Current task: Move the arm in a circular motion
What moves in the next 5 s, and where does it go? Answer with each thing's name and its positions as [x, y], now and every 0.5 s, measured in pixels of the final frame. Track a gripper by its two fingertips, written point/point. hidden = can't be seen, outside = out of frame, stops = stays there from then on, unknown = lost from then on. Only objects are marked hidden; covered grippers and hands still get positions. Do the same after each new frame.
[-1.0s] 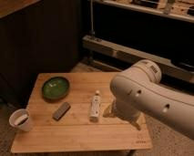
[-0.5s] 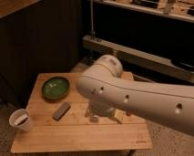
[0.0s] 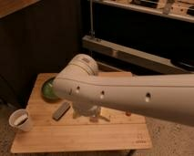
robot's right gripper: [105, 120]/[75, 118] [95, 110]/[67, 110] [92, 113]/[63, 112] [91, 100]/[64, 100] [80, 95]/[54, 96] [87, 87]/[63, 86] [97, 86]/[74, 83] [109, 86]/[85, 82] [118, 85]/[94, 79] [131, 89]/[106, 81] [141, 104]/[113, 94]

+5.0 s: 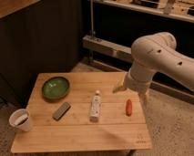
robot's right gripper: [141, 104]/[113, 94] [134, 116]/[105, 106] [123, 124]/[93, 116] [103, 118]/[74, 115] [90, 114]/[60, 113] [91, 106]/[62, 105] [87, 100]/[60, 98] [89, 89]/[63, 87] [95, 86]/[71, 83] [107, 81]/[83, 77] [117, 83]/[93, 76]

